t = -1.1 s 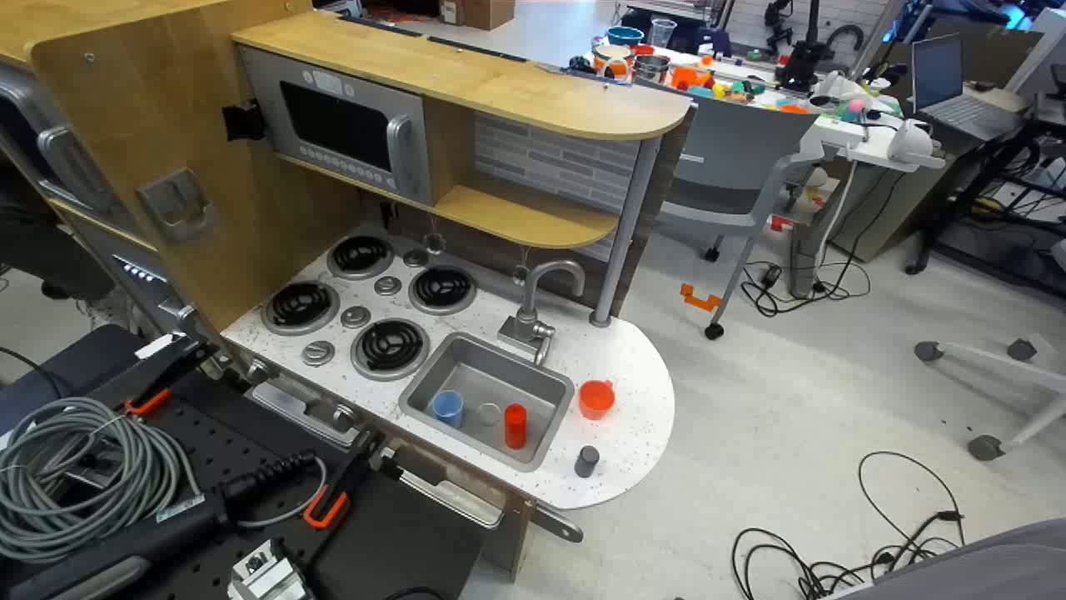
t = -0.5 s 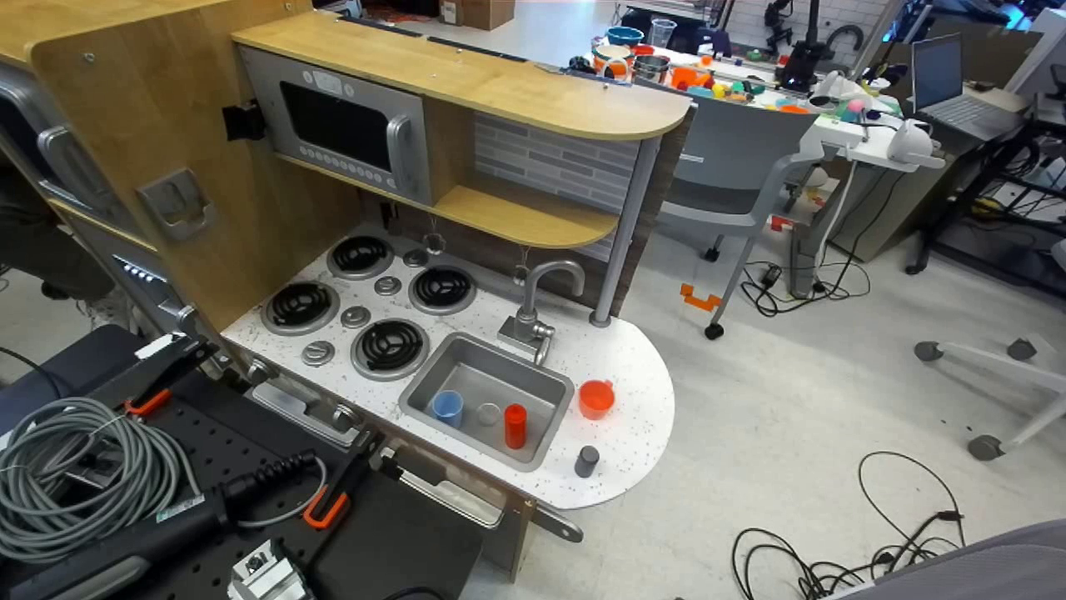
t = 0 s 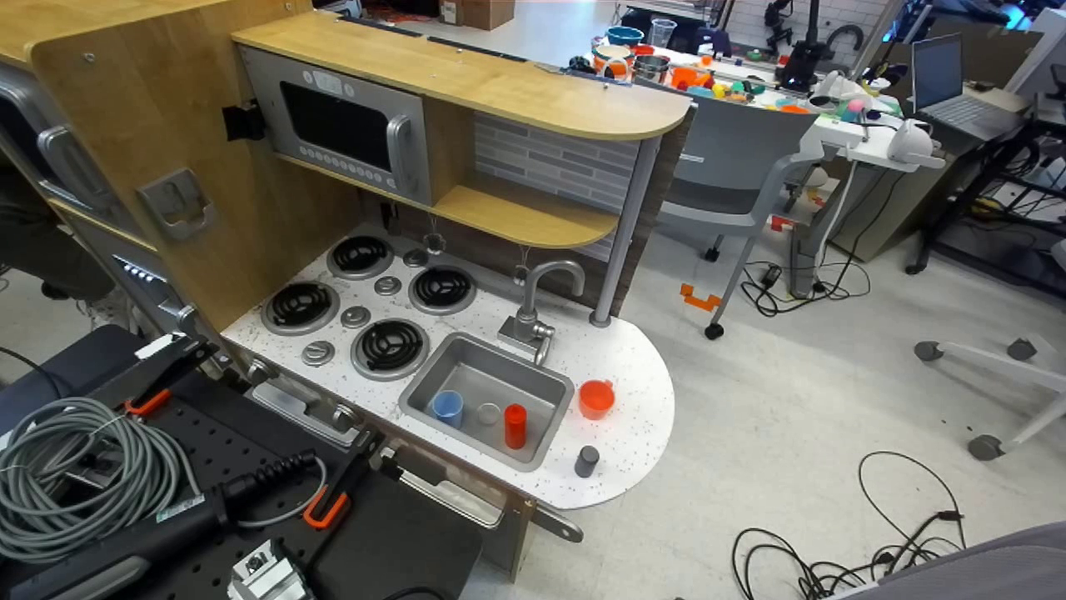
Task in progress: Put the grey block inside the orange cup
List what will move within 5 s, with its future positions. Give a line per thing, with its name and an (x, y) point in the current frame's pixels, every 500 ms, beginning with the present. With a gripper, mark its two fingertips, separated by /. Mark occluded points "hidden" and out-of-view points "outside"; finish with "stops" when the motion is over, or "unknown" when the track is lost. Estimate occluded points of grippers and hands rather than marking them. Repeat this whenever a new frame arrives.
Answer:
gripper: outside outside outside/(253, 6) (506, 189)/(421, 191) (587, 367)/(504, 348) (608, 461)/(532, 428) (618, 532)/(547, 492) (652, 552)/(585, 513) (641, 505)/(581, 473) (637, 478)/(580, 450) (614, 468)/(559, 444)

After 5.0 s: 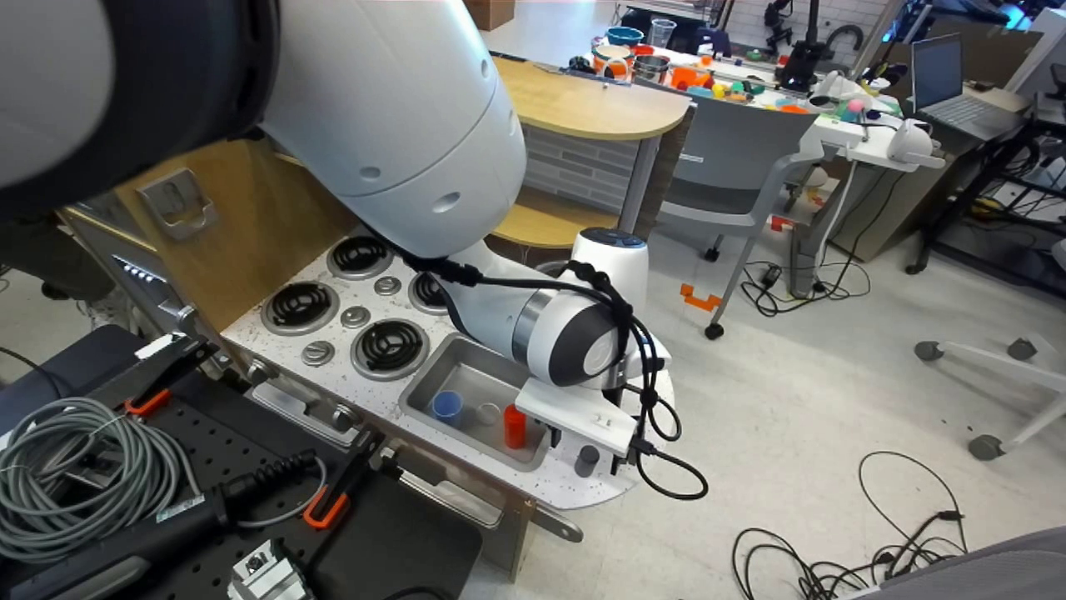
grey cylindrical block: (586, 462) (586, 461) (605, 455) (606, 405) (597, 381) (596, 383) (603, 394) (600, 397) (592, 398) stops
gripper: (614, 468)/(559, 444) (600, 466)/(566, 451) (615, 458)/(597, 450) (620, 373)/(603, 364) (605, 369)/(589, 360) (603, 388)/(587, 379) (614, 401)/(598, 391) (610, 407)/(595, 397) (615, 410)/(581, 387) (616, 398)/(571, 369) (618, 399)/(567, 366)

